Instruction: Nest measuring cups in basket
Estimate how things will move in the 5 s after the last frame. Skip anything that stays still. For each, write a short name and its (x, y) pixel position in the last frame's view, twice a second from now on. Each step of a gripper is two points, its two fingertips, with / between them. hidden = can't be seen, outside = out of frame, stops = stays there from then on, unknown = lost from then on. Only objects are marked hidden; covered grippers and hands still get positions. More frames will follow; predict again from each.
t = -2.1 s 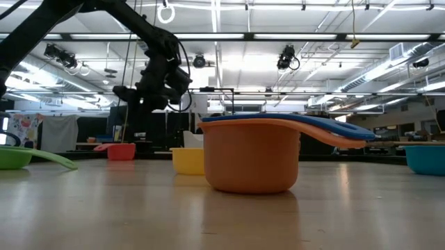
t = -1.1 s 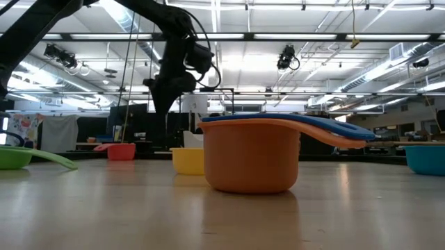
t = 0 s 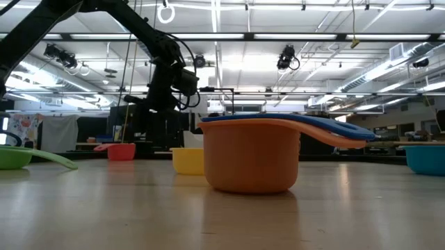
red measuring cup: (119, 151) (117, 151) (116, 151) (114, 151) (114, 151) (115, 151) (115, 149) (121, 143) (149, 123) (175, 97) (194, 62)
robot's left gripper: (142, 135)/(149, 138) (123, 142)/(130, 146) (126, 143)/(133, 146) (123, 146)/(130, 150) (123, 147)/(130, 151) (126, 148)/(132, 152) (129, 153)/(129, 153) (135, 149)/(135, 149) (162, 121)/(162, 121) (184, 99)/(185, 99) (214, 55)/(214, 55)

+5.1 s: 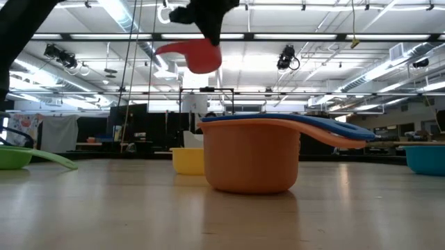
red measuring cup: (197, 55) (191, 19) (199, 11) (224, 23) (249, 56) (236, 73) (252, 109) (258, 119) stops
robot's left gripper: (214, 48)/(215, 48) (208, 7)/(209, 7) outside (256, 11)/(257, 10) (270, 39)/(272, 39) (271, 70)/(273, 69) (268, 88)/(278, 86) (285, 85)/(298, 81) (288, 53)/(298, 50) (267, 0)/(267, 0) outside

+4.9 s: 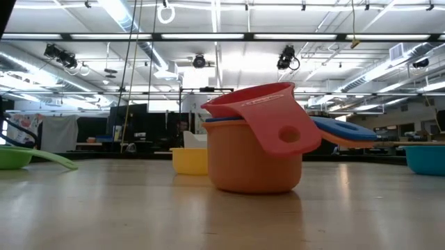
red measuring cup: (259, 119) (259, 119) (259, 119) (258, 128) (257, 133) stops
robot's left gripper: outside outside outside outside outside outside (186, 6)/(187, 6) (188, 9)/(189, 9) outside outside outside
robot's right gripper: outside outside (262, 12)/(262, 12) (240, 94)/(240, 94) (238, 48)/(238, 48) outside outside (384, 16)/(377, 25) (401, 57)/(400, 63) (432, 108)/(433, 109) outside

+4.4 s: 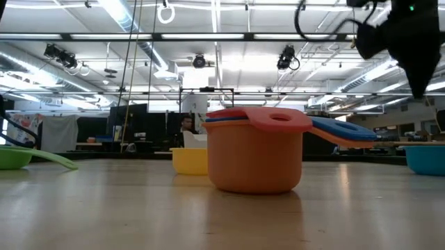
teal measuring cup: (432, 159) (438, 159) (443, 159) (443, 159) (442, 159) (428, 146) (409, 129) (391, 112) (339, 84) (287, 56) (254, 39)
robot's left gripper: outside outside outside outside outside outside outside (172, 1)/(173, 0) (201, 14)/(202, 14) outside (105, 7)/(105, 7)
robot's right gripper: (421, 97)/(423, 99) (444, 147)/(444, 148) outside outside/(443, 146) (439, 138)/(441, 144) outside outside (383, 115)/(383, 116) (362, 88)/(362, 89) (290, 49)/(291, 51) (207, 33)/(208, 35)

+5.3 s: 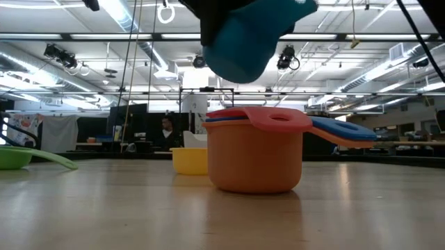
teal measuring cup: (250, 40) (289, 71) (276, 99) (268, 119) (266, 124) stops
robot's left gripper: (98, 12)/(98, 12) (99, 12)/(99, 12) (99, 12)/(99, 12) (99, 12)/(99, 12) (89, 12)/(89, 11) outside (94, 32)/(94, 31) (134, 56)/(135, 55) (140, 86)/(141, 84) (199, 139)/(201, 138) (229, 156)/(231, 155)
robot's right gripper: (214, 41)/(216, 43) (253, 79)/(256, 80) (237, 90)/(239, 91) (229, 93)/(247, 104) (198, 35)/(216, 56) outside (317, 24)/(318, 32) (364, 21)/(362, 31) (371, 65)/(368, 83) (362, 87)/(360, 109) (380, 164)/(376, 186)

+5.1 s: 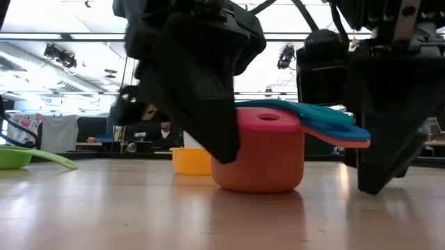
red measuring cup: (258, 133) (269, 136) (276, 138) stops
teal measuring cup: (267, 124) (274, 127) (277, 129) stops
orange measuring cup: (264, 154) (270, 155) (274, 156) stops
robot's left gripper: (236, 154)/(238, 152) (269, 138)/(271, 137) (252, 149)/(254, 147) (103, 150)/(104, 149) (131, 106)/(131, 105) (137, 111)/(137, 111) (159, 114)/(159, 111) (180, 116)/(172, 112) (196, 128)/(188, 126) (198, 155)/(191, 155) (195, 168)/(191, 169)
robot's right gripper: (374, 155)/(370, 180) (319, 103)/(316, 134) (363, 126)/(355, 154) (426, 117)/(413, 139) (351, 11)/(345, 35) outside/(344, 6) outside/(343, 5) outside/(344, 5) outside/(343, 5) stops

